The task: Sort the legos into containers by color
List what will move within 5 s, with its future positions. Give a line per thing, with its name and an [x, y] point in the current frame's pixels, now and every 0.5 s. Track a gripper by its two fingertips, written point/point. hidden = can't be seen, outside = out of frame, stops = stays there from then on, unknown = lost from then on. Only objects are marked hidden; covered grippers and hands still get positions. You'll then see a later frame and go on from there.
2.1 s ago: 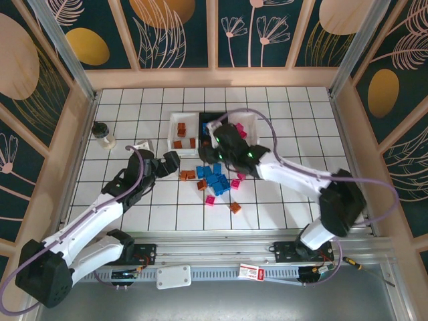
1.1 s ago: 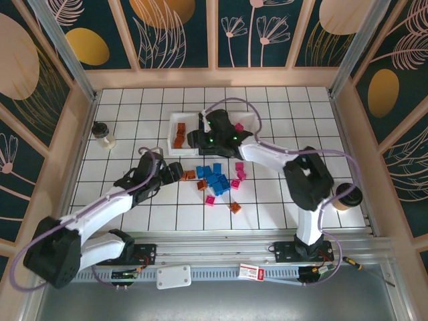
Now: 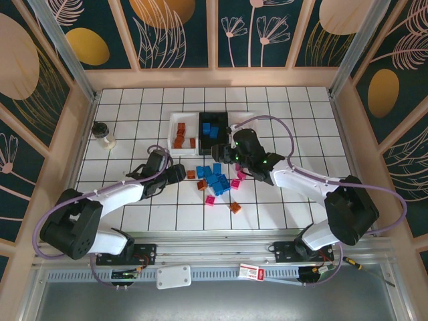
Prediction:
blue lego brick: [200, 172] [200, 172] [200, 172] hidden hidden hidden hidden [209, 128] [209, 137] stops
robot's left gripper: [168, 174]/[181, 171] [173, 177]/[178, 176] [181, 132]/[185, 130] [177, 122]/[194, 116] [163, 144]/[182, 138] [152, 156]/[172, 149] [150, 158]/[170, 150] [167, 166]/[186, 161] [190, 164]/[206, 165] [205, 175]/[217, 179] [193, 181]/[207, 185]
robot's right gripper: [215, 149]/[229, 147] [218, 150]/[232, 148] [225, 156]/[239, 155] [221, 167]/[235, 165] [192, 168]/[206, 164] [195, 170]/[203, 167] [197, 165]/[201, 164] [209, 125]/[215, 124] [213, 127]/[225, 127] [224, 138]/[237, 137] [227, 139]/[240, 138]

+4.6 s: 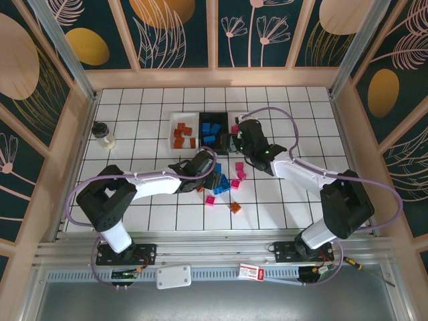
robot's left gripper: [205, 175]/[215, 178] [192, 184]/[205, 188] [195, 183]/[204, 185] [204, 148]/[210, 149] [194, 171]/[207, 173] [196, 170]/[209, 172] [200, 169]/[212, 171] [199, 167]/[213, 170] [198, 170]/[211, 173] [198, 169]/[209, 172] [199, 170]/[205, 171]
robot's right gripper: [225, 138]/[238, 137] [227, 138]/[240, 138] [229, 139]/[242, 139] [235, 144]/[248, 144] [239, 152]/[252, 153] stops

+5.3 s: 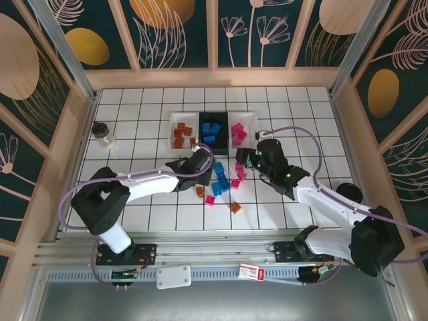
blue lego brick: [219, 169] [219, 169] [219, 169] hidden hidden hidden hidden [214, 132] hidden hidden hidden
robot's left gripper: [200, 171]/[206, 172] [208, 126]/[214, 127] [200, 110]/[222, 109] [177, 149]/[199, 147] [169, 162]/[190, 159] [175, 170]/[195, 169] [198, 164]/[212, 167] [205, 164]/[211, 166] [212, 132]/[217, 132] [207, 119]/[225, 119] [190, 146]/[212, 146]
robot's right gripper: [240, 151]/[253, 152] [233, 162]/[247, 162] [218, 178]/[231, 175] [212, 165]/[224, 163] [216, 164]/[221, 163] [209, 129]/[220, 128] [218, 135]/[232, 134] [225, 142]/[238, 141] [233, 164]/[247, 164] [235, 177]/[249, 178] [235, 171]/[248, 172]

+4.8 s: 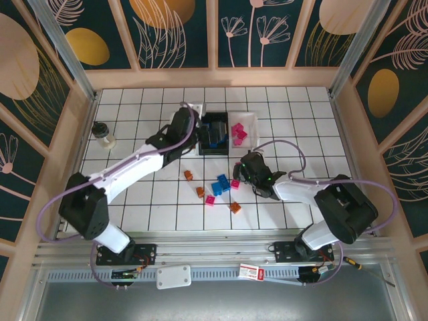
orange lego brick: [189, 175] [189, 175] [189, 175] hidden hidden hidden hidden hidden hidden hidden [191, 138]
pink lego brick: [239, 166] [239, 166] [239, 166] [239, 166] hidden hidden hidden hidden hidden [250, 141] [250, 141]
robot's left gripper: [199, 126]/[221, 126] [181, 156]/[203, 156] [177, 162]/[199, 162] [173, 167]/[196, 167] [172, 170]/[194, 170] [171, 171]/[193, 170] [169, 172]/[191, 170] [175, 179]/[192, 177] [185, 173]/[192, 172] [182, 139]/[187, 137] [179, 121]/[190, 117]
robot's right gripper: [238, 170]/[251, 172] [237, 172]/[244, 172] [242, 159]/[246, 159] [235, 130]/[247, 132] [235, 165]/[249, 166] [238, 164]/[243, 165] [235, 128]/[243, 129] [230, 136]/[243, 136] [218, 165]/[231, 162] [215, 182]/[227, 178] [196, 191]/[208, 186]

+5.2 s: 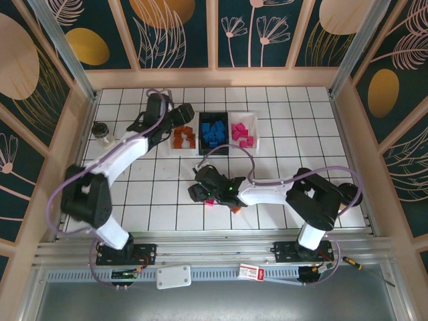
pink lego brick: [210, 200] [210, 200] [210, 200] [210, 200] [210, 200] hidden hidden [217, 165] hidden hidden [249, 131]
robot's left gripper: [175, 116]/[190, 110] [157, 138]/[177, 131] [155, 156]/[174, 150] [154, 163]/[174, 157] [174, 179]/[194, 178] [200, 198]/[217, 204] [202, 197]/[211, 202] [202, 190]/[208, 192] [234, 133]/[240, 135] [240, 124]/[252, 125] [225, 114]/[246, 116]
robot's right gripper: [193, 190]/[205, 184] [194, 189]/[200, 185] [195, 189]/[198, 187] [183, 131]/[186, 130] [180, 126]/[192, 124] [204, 134]/[217, 133] [214, 145]/[228, 143] [234, 161]/[248, 161] [247, 182]/[260, 183] [243, 191]/[257, 192] [229, 208]/[243, 204]

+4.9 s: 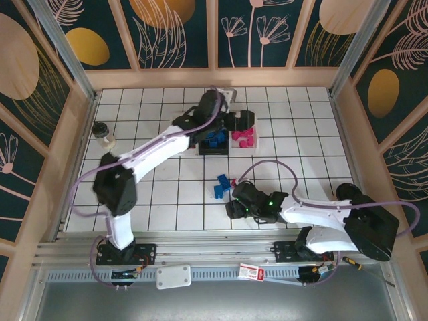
blue lego brick: [219, 192] hidden hidden [219, 192] [219, 192] hidden hidden hidden hidden [213, 134] [213, 134]
pink lego brick: [235, 183] hidden hidden [235, 183] [235, 183] [235, 183] [235, 183] [235, 183] [235, 183] hidden [238, 192]
robot's left gripper: [230, 115]/[251, 117] [186, 143]/[209, 144] [154, 165]/[177, 161] [159, 176]/[180, 171] [179, 177]/[198, 176] [210, 186]/[225, 191] [212, 190]/[219, 192] [205, 152]/[211, 152] [209, 128]/[220, 127] [191, 117]/[212, 115] [171, 142]/[193, 140]
robot's right gripper: [230, 208]/[244, 204] [229, 209]/[237, 206] [207, 171]/[213, 169] [177, 123]/[187, 121] [197, 137]/[209, 135] [234, 157]/[248, 157] [236, 161]/[250, 161] [237, 166]/[251, 166] [225, 181]/[238, 178] [218, 180]/[230, 176] [218, 179]/[223, 177]

